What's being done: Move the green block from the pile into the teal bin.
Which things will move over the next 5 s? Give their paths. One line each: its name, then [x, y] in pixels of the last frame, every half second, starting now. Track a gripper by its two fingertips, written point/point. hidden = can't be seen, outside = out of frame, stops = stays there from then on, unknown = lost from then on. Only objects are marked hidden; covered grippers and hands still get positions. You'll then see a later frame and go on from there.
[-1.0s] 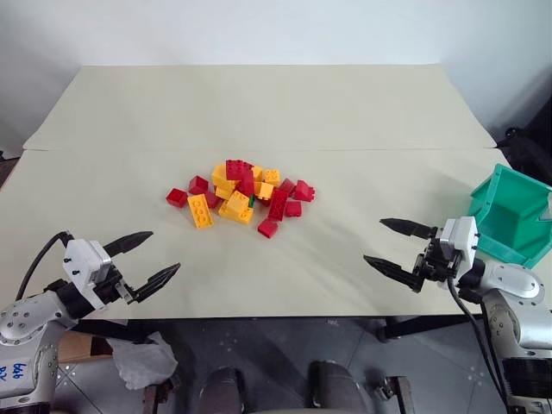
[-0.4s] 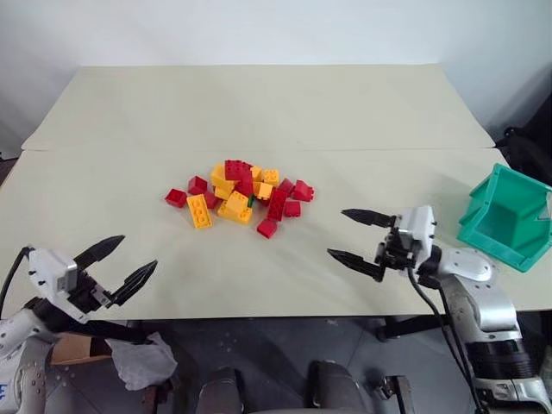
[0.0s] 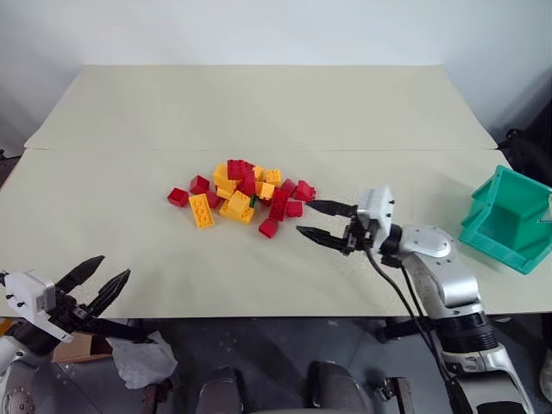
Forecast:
green block: [248, 199] hidden [231, 198] [223, 197] [226, 198] [229, 197] [232, 196] [227, 196] [221, 198] stops
small yellow block: [266, 191] hidden [250, 194] hidden [245, 204] [248, 204] [250, 204] [247, 204] [242, 205] stops
small yellow block: [273, 177] hidden hidden [270, 160] [276, 160] [279, 159] [281, 159] [278, 159] [275, 159] stops
small yellow block: [257, 173] [248, 173] hidden [257, 141] [260, 141] [264, 141] [266, 141] [263, 141] [259, 141] stops
long yellow block: [236, 213] [227, 214] [223, 214] [215, 216] [222, 216] [225, 215] [226, 214] [223, 215] [219, 218] [217, 220] [214, 221]
small yellow block: [239, 203] [229, 203] [220, 199] [208, 202] [199, 207] [202, 206] [204, 205] [200, 206] [199, 206] [197, 207] [195, 208]
large yellow block: [224, 178] [214, 178] [200, 177] [191, 179] [198, 177] [201, 176] [204, 175] [200, 176] [197, 176] stops
small red block: [236, 170] [224, 171] [231, 160] [235, 171] [241, 171] [245, 170] [247, 170] [243, 171] hidden hidden hidden
left gripper: [105, 255]/[130, 269] [122, 254]/[152, 273] [132, 243]/[164, 267] [141, 234]/[172, 258] [145, 237]/[175, 260] [145, 234]/[175, 259] [143, 229]/[173, 255] [145, 229]/[175, 254] [145, 230]/[176, 254] [145, 228]/[176, 252] [145, 225]/[176, 249]
right gripper: [305, 203]/[296, 227] [222, 202]/[222, 204] [233, 175]/[232, 179] [221, 199]/[220, 203] [236, 231]/[236, 234] [253, 208]/[247, 221] [262, 179]/[248, 207] [238, 178]/[228, 201] [221, 184]/[217, 204] [223, 186]/[219, 206] [230, 188]/[224, 209]

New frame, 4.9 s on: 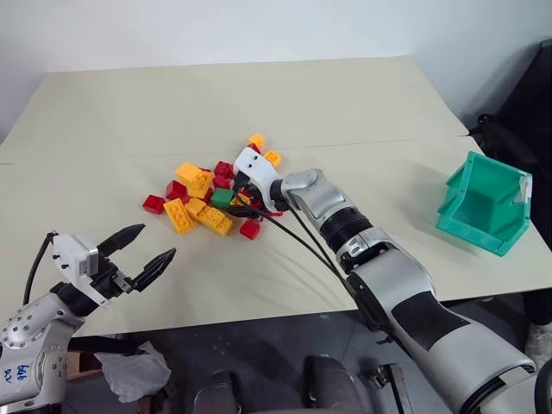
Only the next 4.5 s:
green block: [222, 198] [219, 197] [215, 188] [277, 190] [296, 200] [299, 203] [321, 179] [465, 182] [514, 213] [499, 232]
small yellow block: [241, 202] [238, 201] [236, 192] [298, 195] [316, 215] [318, 220] [324, 220] [330, 220] stops
small yellow block: [272, 159] [269, 159] [271, 159] [274, 159] [276, 159] [277, 159] [285, 159] [292, 160] [297, 160] [297, 160]
small yellow block: [255, 141] [253, 141] [254, 141] [258, 141] [260, 141] [263, 141] [271, 141] [277, 141] [283, 141] [282, 141]
long yellow block: [215, 221] [213, 221] [214, 221] [218, 220] [219, 220] [220, 219] [227, 218] [231, 215] [238, 216] [237, 217]
small yellow block: [195, 208] [193, 208] [194, 208] [198, 206] [200, 206] [201, 205] [209, 204] [215, 202] stops
large yellow block: [193, 177] [191, 177] [171, 189] [169, 199] [171, 199] [172, 199] [180, 197] [187, 195] [192, 194] [191, 194]
small red block: hidden hidden hidden [241, 171] [241, 171] [244, 170] [251, 170] [257, 169] stops
left gripper: [145, 224]/[176, 248] [144, 226]/[175, 250] [145, 226]/[176, 249] [155, 223]/[184, 247] [163, 220]/[191, 245] [167, 221]/[194, 245] [207, 224]/[227, 258] [253, 221]/[268, 262] [267, 216]/[281, 258] [254, 208]/[268, 250]
right gripper: [231, 187]/[225, 210] [225, 189]/[219, 207] [223, 183]/[217, 198] [286, 185]/[278, 201] [312, 191]/[296, 214] [303, 190]/[288, 210] [321, 167]/[308, 184] [463, 174]/[448, 184] [526, 183]/[508, 191] [528, 169]/[504, 180]

